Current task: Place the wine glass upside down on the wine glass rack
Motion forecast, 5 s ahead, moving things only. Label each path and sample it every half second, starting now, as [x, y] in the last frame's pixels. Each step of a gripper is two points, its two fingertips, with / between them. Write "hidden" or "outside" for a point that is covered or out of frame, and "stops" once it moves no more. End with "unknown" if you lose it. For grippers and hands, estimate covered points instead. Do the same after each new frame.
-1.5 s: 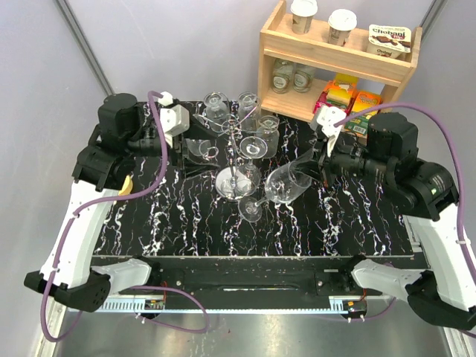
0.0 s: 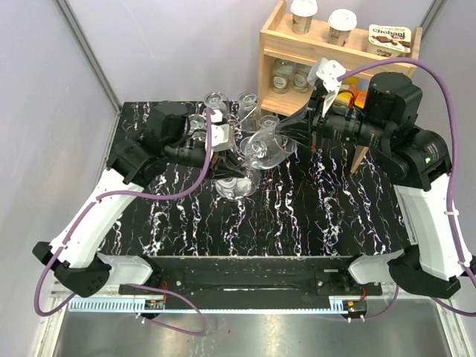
clear wine glass: [262, 150] [247, 151] [233, 152] [218, 152] [216, 151] [210, 152] [205, 153] [204, 154] [204, 154] [206, 154] [208, 154]
robot's left gripper: [246, 171]/[246, 173] [225, 167]/[225, 170] [202, 157]/[202, 161] [188, 145]/[188, 149] [191, 133]/[190, 136] [192, 130]/[191, 132] [199, 140]/[197, 141] stops
robot's right gripper: [275, 126]/[275, 126] [276, 139]/[283, 124] [275, 153]/[286, 118] [264, 154]/[272, 122] [250, 155]/[257, 126] [230, 151]/[236, 122] [214, 161]/[219, 131] [206, 165]/[211, 139] [201, 165]/[204, 150] [199, 164]/[201, 157] [199, 163]/[201, 157]

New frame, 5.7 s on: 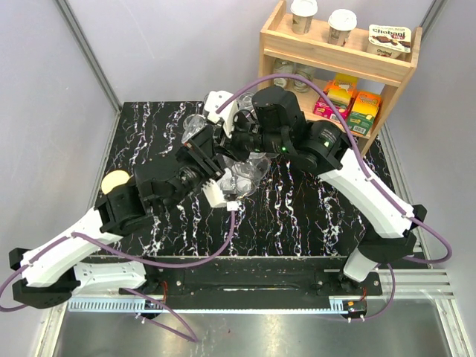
clear wine glass: [233, 155] [237, 150] [233, 151] [213, 142] [209, 147] [225, 161] [242, 174] [235, 180] [227, 186] [226, 176] [226, 171]
robot's left gripper: [213, 127]/[210, 130] [218, 115]/[211, 125] [211, 103]/[205, 119] [194, 95]/[191, 116] [166, 87]/[179, 121] [160, 72]/[177, 109] [101, 66]/[136, 99] [95, 33]/[138, 70] [129, 34]/[162, 69] [144, 67]/[171, 100] [172, 106]/[189, 137]
robot's right gripper: [212, 148]/[213, 143] [218, 141]/[220, 136] [216, 139]/[218, 136] [205, 139]/[207, 135] [202, 146]/[204, 143] [221, 144]/[223, 141] [232, 166]/[233, 163] [226, 177]/[227, 175] [220, 180]/[220, 178] [220, 169]/[221, 167] [220, 165]/[222, 163]

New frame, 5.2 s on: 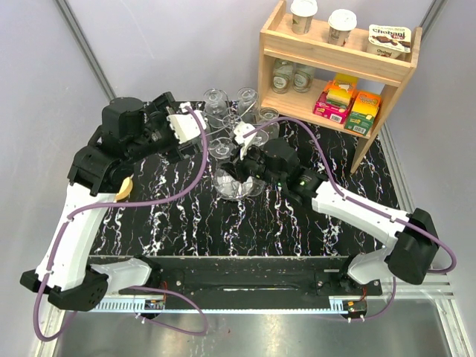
clear wine glass: [226, 169] [232, 173] [240, 185] [251, 186] [259, 184] [261, 181] [264, 178] [266, 179] [269, 181] [277, 184] [278, 184]
ribbed glass goblet: [196, 132] [198, 134] [199, 137] [199, 138] [199, 138] [199, 138] [199, 139] [199, 141] stops
robot's left gripper: [176, 110]/[192, 141] [188, 123]/[200, 155] [201, 133]/[206, 165] [208, 141]/[208, 163] [210, 142]/[210, 156] [210, 145]/[210, 157] [211, 147]/[212, 160] [213, 147]/[216, 172] [194, 121]/[203, 152] [229, 102]/[235, 128] [236, 115]/[240, 129]
robot's right gripper: [220, 163]/[221, 161] [227, 165]/[228, 163] [232, 180]/[233, 178] [241, 177]/[242, 175] [251, 179]/[251, 177] [255, 174]/[256, 172] [256, 170]/[258, 168] [257, 169]/[258, 167] [261, 173]/[262, 170] [270, 178]/[271, 176] [270, 178]/[271, 176]

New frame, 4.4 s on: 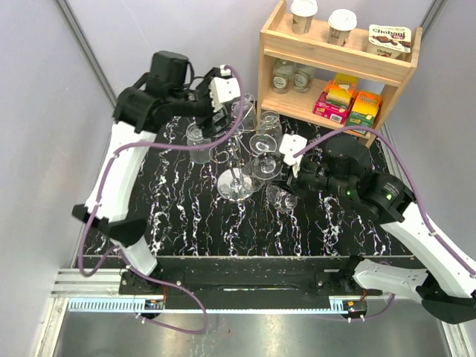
clear wine glass: [277, 184] [277, 184] [278, 183] [278, 183] [271, 180] [263, 177] [258, 176] [254, 173] [249, 172] [245, 174] [243, 174]
ribbed glass goblet: [199, 143] [199, 143] [199, 144] [198, 147] [200, 154] [203, 161] stops
ribbed glass goblet: [213, 116] [213, 116] [212, 117] [209, 117] [204, 124] [199, 130] stops
ribbed glass goblet: [244, 112] [244, 112] [243, 112] [240, 112] [233, 114] [225, 115] stops
ribbed glass goblet: [269, 132] [269, 132] [269, 132] [267, 130] [262, 127] [258, 124] stops
round-bowled wine glass: [257, 164] [260, 166] [260, 166] [258, 164] [260, 160] [263, 157] stops
robot's left gripper: [225, 99]/[231, 126] [236, 112]/[239, 129] [239, 122]/[240, 126] [237, 122]/[239, 126] [235, 123]/[238, 126] [234, 126]/[237, 129] stops
robot's right gripper: [268, 178]/[269, 176] [270, 178]/[271, 176] [271, 178]/[272, 175] [271, 178]/[272, 175] [268, 176]/[269, 174] [257, 170]/[258, 168] [251, 169]/[252, 168] [245, 168]/[246, 166] [242, 166]/[243, 165] [236, 170]/[237, 168] [235, 170]/[236, 168]

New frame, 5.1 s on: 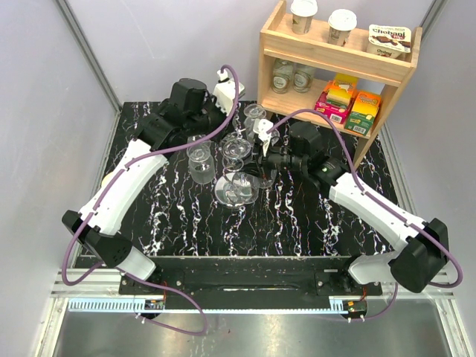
clear wine glass: [242, 173] [238, 170] [238, 171] [238, 172] [233, 178] [231, 184] [237, 183] [240, 182] [239, 180] stops
robot's left gripper: [232, 126]/[234, 129] [229, 125]/[232, 128] [232, 125]/[234, 128] [233, 125]/[236, 128] [233, 123]/[236, 126] [235, 123]/[237, 125] [237, 124]/[239, 127] [236, 125]/[238, 128] [235, 125]/[238, 127] [234, 125]/[237, 128] [223, 105]/[240, 124]
robot's right gripper: [234, 169]/[234, 167] [230, 167]/[230, 165] [231, 166]/[231, 164] [231, 166]/[231, 165] [228, 165]/[229, 164] [223, 179]/[223, 177] [233, 179]/[234, 177] [234, 178]/[235, 176] [236, 184]/[240, 169] [256, 197]/[263, 174] [284, 185]/[301, 160]

